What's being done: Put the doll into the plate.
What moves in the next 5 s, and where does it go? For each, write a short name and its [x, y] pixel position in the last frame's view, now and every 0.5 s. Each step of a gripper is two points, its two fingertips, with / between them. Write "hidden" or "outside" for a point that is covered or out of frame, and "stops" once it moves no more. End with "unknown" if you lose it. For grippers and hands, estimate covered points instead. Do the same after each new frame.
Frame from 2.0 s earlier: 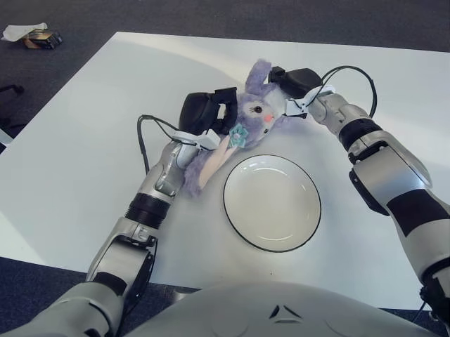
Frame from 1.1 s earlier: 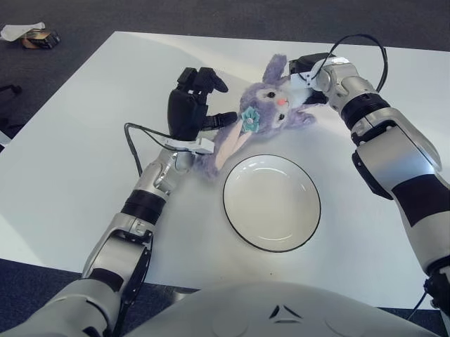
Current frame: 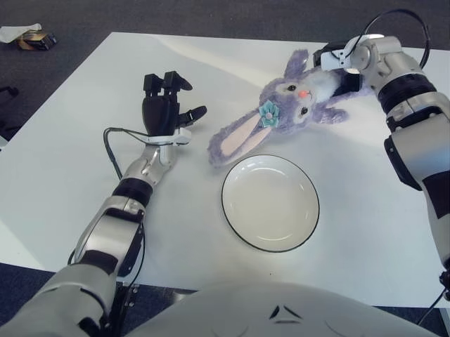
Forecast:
purple plush rabbit doll: [289, 107] [294, 104] [301, 98] [306, 97] [307, 107] [304, 123] [300, 138] [292, 155] [282, 169] [275, 183] [274, 194]
left gripper: [206, 109]/[192, 88] [200, 103]/[185, 86] [200, 104]/[186, 87] [203, 105]/[189, 89] [206, 108]/[193, 91] [208, 109]/[195, 92] [210, 110]/[197, 93] [212, 111]/[199, 94] [213, 112]/[201, 95] stops
right gripper: [333, 94]/[314, 63] [338, 89]/[314, 56] [343, 80]/[314, 46] [348, 74]/[313, 39] [347, 81]/[311, 46] [344, 92]/[304, 60] [340, 102]/[297, 71] [333, 119]/[290, 87] [329, 132]/[284, 101] [330, 144]/[282, 113] [336, 154]/[284, 124]

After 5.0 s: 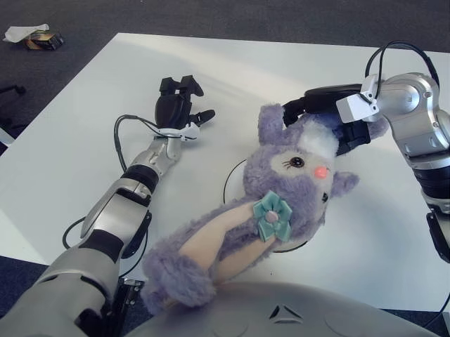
purple plush rabbit doll: [274, 194] [279, 206] [280, 211] [275, 210] [259, 208] [247, 210] [255, 213] [258, 211] stops
right gripper: [336, 154]/[284, 124] [343, 162]/[288, 134] [345, 165]/[289, 137] [339, 164]/[285, 134] [327, 164]/[280, 128] [316, 168]/[275, 125] [303, 158]/[265, 124] [300, 148]/[262, 119] [300, 145]/[262, 117] [302, 139]/[266, 111] [304, 122]/[275, 94]

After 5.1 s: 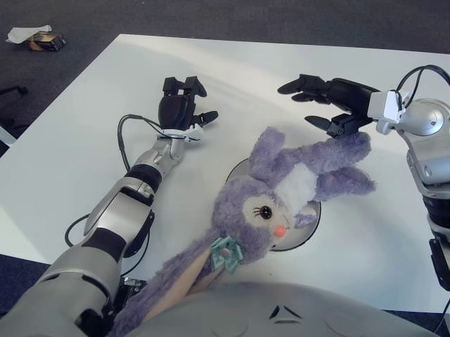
left gripper: [218, 114]/[207, 96] [216, 114]/[205, 98] [213, 113]/[202, 98] [205, 110]/[195, 99] [193, 106]/[188, 96] [179, 100]/[177, 88] [178, 104]/[174, 91] [181, 110]/[180, 96] [184, 116]/[186, 101] stops
right gripper: [304, 119]/[278, 91] [321, 98]/[303, 68] [345, 81]/[337, 60] [351, 82]/[344, 69] [355, 79]/[344, 73] [343, 95]/[333, 94] [342, 97]/[333, 96] [338, 102]/[334, 101] [335, 107]/[333, 105] [338, 119]/[337, 115] [341, 121]/[340, 117]

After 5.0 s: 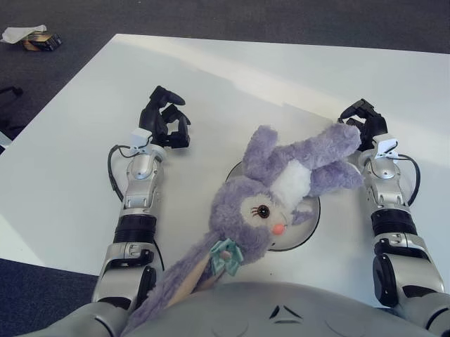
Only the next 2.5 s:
right gripper: [341, 121]/[340, 117] [345, 118]/[346, 110] stops

